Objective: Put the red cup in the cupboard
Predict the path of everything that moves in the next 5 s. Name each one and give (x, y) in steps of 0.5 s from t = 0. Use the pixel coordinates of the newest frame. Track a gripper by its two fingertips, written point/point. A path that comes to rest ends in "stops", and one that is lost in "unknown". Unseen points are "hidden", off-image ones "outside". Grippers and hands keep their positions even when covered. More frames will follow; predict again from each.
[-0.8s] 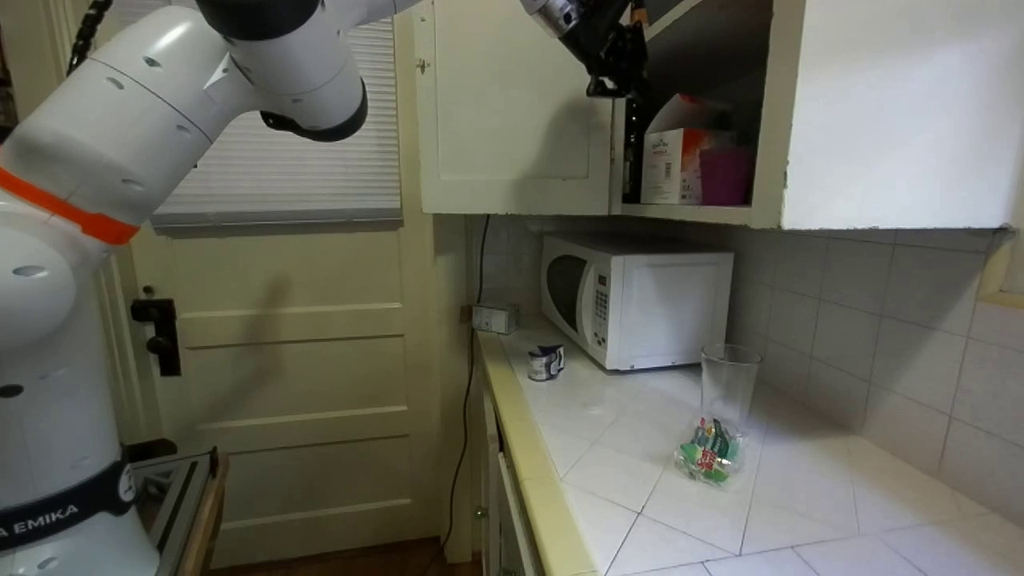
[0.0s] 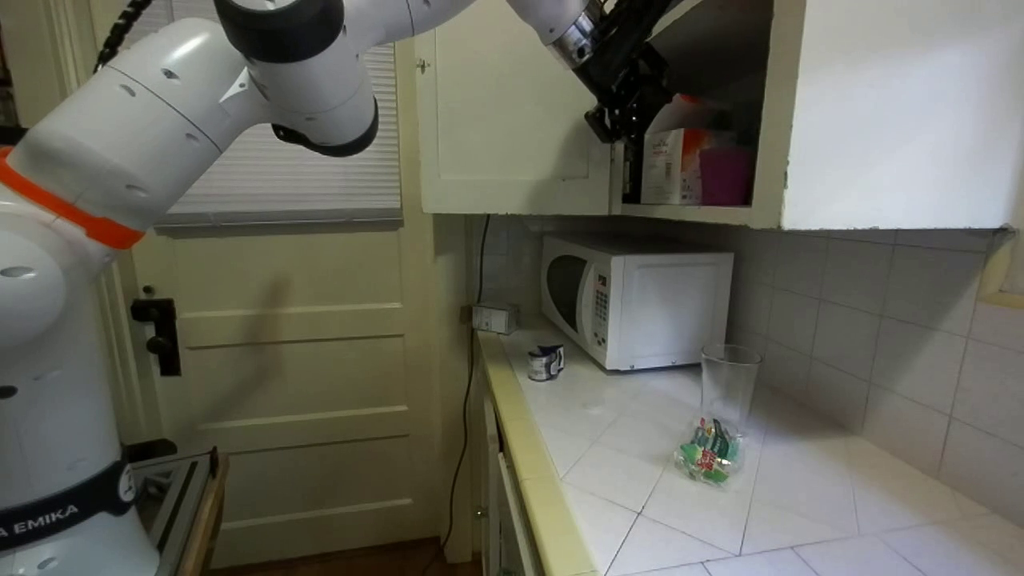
white and orange tea box: (682, 158) (682, 158) (682, 158) (681, 158) (666, 157) (646, 146) (625, 131) (602, 121) (543, 175) (506, 229) (539, 306)
gripper: (668, 104)/(638, 147) (679, 120)/(651, 163) (675, 133)/(648, 174) (671, 137)/(659, 156) (650, 141)/(649, 143) (626, 103)/(625, 104) (613, 75)/(613, 77) (574, 98)/(573, 99) (516, 148)/(515, 149) (476, 197)/(474, 197) (501, 289)/(499, 290)

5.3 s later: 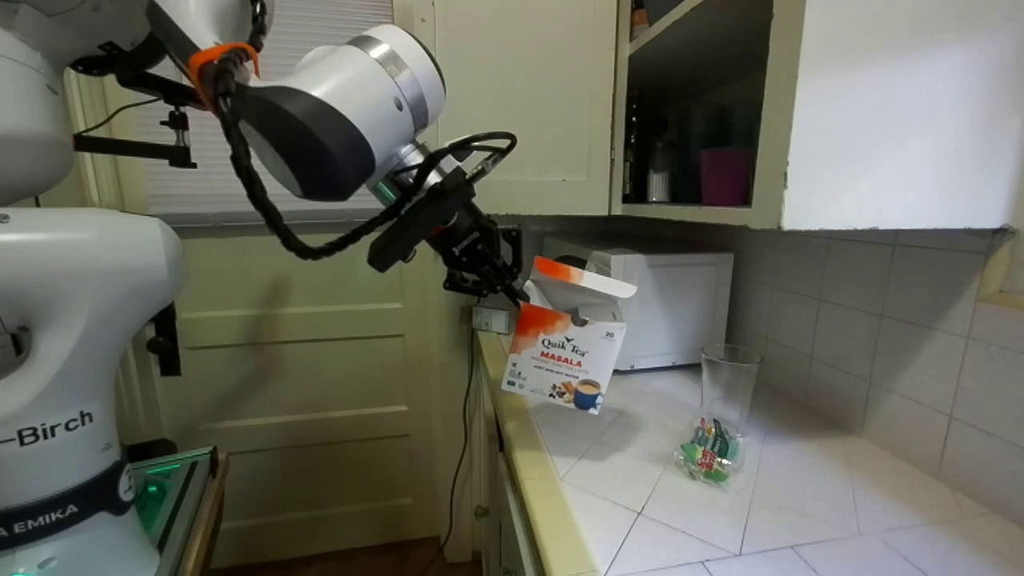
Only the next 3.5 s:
white and orange tea box: (565, 344) (586, 345) (615, 360) (639, 350) (656, 345) (655, 361) stops
gripper: (523, 308)/(522, 309) (548, 316)/(547, 317) (578, 334)/(577, 335) (606, 328)/(605, 329) (627, 321)/(626, 322) (628, 299)/(612, 318) (585, 325)/(546, 359) (597, 304)/(551, 338)

